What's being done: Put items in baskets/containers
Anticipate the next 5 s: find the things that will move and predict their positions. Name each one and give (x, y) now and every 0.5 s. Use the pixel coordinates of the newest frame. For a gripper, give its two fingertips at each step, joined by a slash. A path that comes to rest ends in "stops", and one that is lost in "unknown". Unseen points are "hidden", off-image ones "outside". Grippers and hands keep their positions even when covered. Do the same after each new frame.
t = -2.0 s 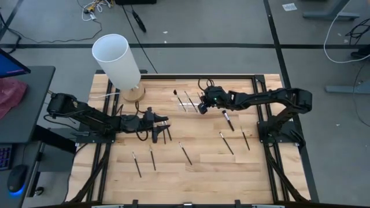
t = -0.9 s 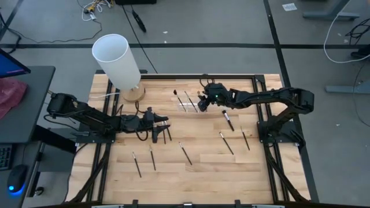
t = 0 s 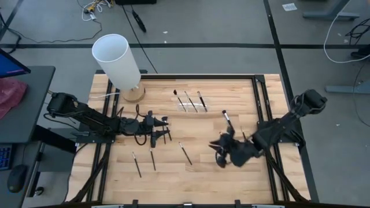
thick black makeup brush: (228, 120) (228, 120) (228, 120) (228, 121) (222, 122) (209, 124) (190, 138) (182, 143) (182, 143) (189, 125) (190, 111)
robot's left gripper: (169, 124)/(170, 131) (169, 124)/(170, 131) (169, 124)/(170, 131) (169, 124)/(170, 131) (169, 124)/(170, 131) (170, 126)/(170, 133) (178, 133)/(177, 141) (181, 137)/(179, 145) (181, 140)/(180, 142) (191, 122)/(191, 124) (190, 92)/(190, 93)
robot's right gripper: (209, 145)/(210, 143) (236, 136)/(238, 134) (228, 126)/(235, 122) (230, 123)/(232, 122) (222, 124)/(223, 124) (211, 128)/(212, 128) (185, 145)/(185, 144) (182, 145)/(182, 144) (182, 145)/(182, 143) (192, 145)/(196, 138) (197, 149)/(200, 142)

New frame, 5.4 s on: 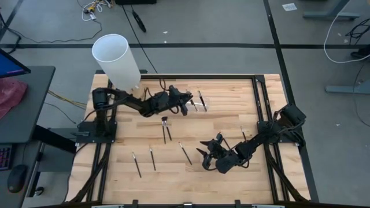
thin black makeup brush: (137, 165) (137, 165) (137, 165) (137, 165) (137, 165) (137, 165) (137, 165) (137, 165) (139, 161) (141, 157) (145, 155)
robot's left gripper: (192, 94)/(193, 96) (191, 96)/(193, 97) (190, 96)/(193, 99) (190, 92)/(193, 97) (180, 91)/(183, 97) (160, 118)/(162, 125) (142, 140)/(145, 145) (132, 159)/(132, 160) (130, 161)/(135, 163) (132, 156)/(138, 159) (136, 148)/(142, 152)
robot's right gripper: (197, 148)/(200, 142) (196, 148)/(200, 142) (196, 148)/(200, 142) (196, 148)/(200, 142) (196, 147)/(200, 142) (195, 146)/(198, 141) (192, 142)/(196, 137) (192, 136)/(196, 131) (192, 133)/(196, 128) stops

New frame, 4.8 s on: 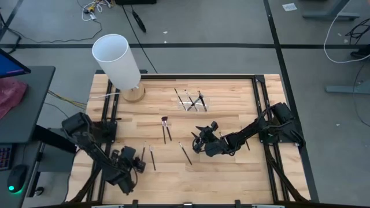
thin black makeup brush: (143, 154) (145, 155) (145, 155) (145, 154) (144, 153) (142, 152) (140, 151) (140, 151) (142, 149) (143, 147) (144, 144)
robot's left gripper: (133, 152)/(139, 155) (141, 149)/(149, 153) (146, 145)/(152, 150) (142, 146)/(147, 150) (140, 151)/(142, 153) (141, 148)/(144, 152) (143, 148)/(143, 148) (143, 148)/(143, 148) (144, 146)/(145, 147) (148, 143)/(148, 144) (147, 140)/(147, 141)
robot's right gripper: (192, 132)/(196, 127) (192, 132)/(196, 127) (192, 132)/(196, 127) (192, 132)/(196, 127) (192, 132)/(196, 127) (192, 132)/(196, 127) (191, 133)/(196, 128) (191, 133)/(196, 128) (191, 133)/(195, 128) (185, 141)/(188, 135) (167, 147)/(169, 140)

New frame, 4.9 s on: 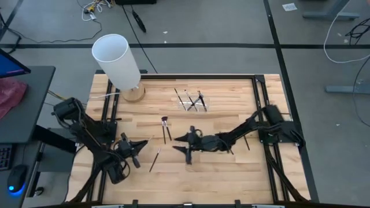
thin black makeup brush: (145, 144) (144, 143) (144, 142) (144, 142) (165, 124) (191, 102) (188, 100) hidden hidden (186, 101) (186, 100)
robot's left gripper: (147, 141)/(147, 142) (147, 140)/(148, 140) (148, 139)/(148, 139) (147, 138)/(148, 140) (147, 136)/(151, 143) stops
robot's right gripper: (173, 146)/(175, 139) (152, 142)/(153, 136) (149, 139)/(149, 134) (149, 136)/(149, 136) (163, 122)/(163, 122) (192, 99)/(192, 99) (186, 96)/(186, 96) (183, 95)/(183, 95) (184, 96)/(184, 95) (183, 95)/(184, 94) (175, 92)/(180, 87)

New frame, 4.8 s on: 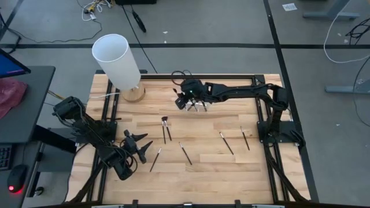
thin black makeup brush: (227, 143) (227, 143) (227, 143) (227, 143) (227, 143) (227, 143) (228, 141) (226, 141) (212, 141) (200, 141) (191, 143)
robot's left gripper: (148, 134)/(153, 141) (148, 134)/(153, 141) (148, 135)/(153, 142) (149, 133)/(154, 140) (150, 134)/(154, 141) (151, 126)/(156, 132) (154, 123)/(159, 129) (156, 126)/(161, 133) (166, 129)/(169, 137) (179, 133)/(179, 143) (180, 139)/(179, 150)
robot's right gripper: (178, 94)/(182, 91) (171, 96)/(176, 90) (176, 132)/(178, 127) (202, 150)/(204, 147) (225, 143)/(229, 141) (221, 141)/(226, 136) (224, 137)/(225, 136) (222, 138)/(222, 137) (208, 141)/(208, 140) (190, 143)/(190, 143) (183, 144)/(183, 143)

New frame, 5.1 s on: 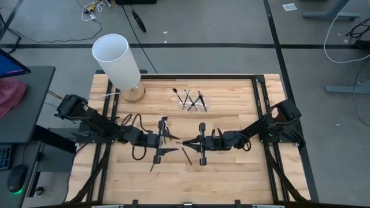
thin black makeup brush: (189, 144) (189, 143) (189, 142) (189, 142) (187, 136) (187, 135) (188, 135) (190, 134) (196, 121) (205, 103) (207, 102)
robot's left gripper: (180, 139)/(179, 149) (180, 138)/(179, 143) (180, 139)/(180, 141) (181, 141)/(181, 141) (181, 134)/(181, 135) (183, 131)/(183, 132) (183, 131)/(183, 132) (183, 130)/(183, 136) (170, 125)/(171, 134) stops
robot's right gripper: (183, 144)/(183, 143) (183, 144)/(183, 143) (183, 143)/(183, 142) (183, 144)/(183, 142) (191, 143)/(192, 136) (184, 139)/(186, 131) (181, 135)/(182, 133) (182, 135)/(182, 134) (193, 118)/(193, 118) (204, 94)/(205, 94) (204, 97)/(204, 97)

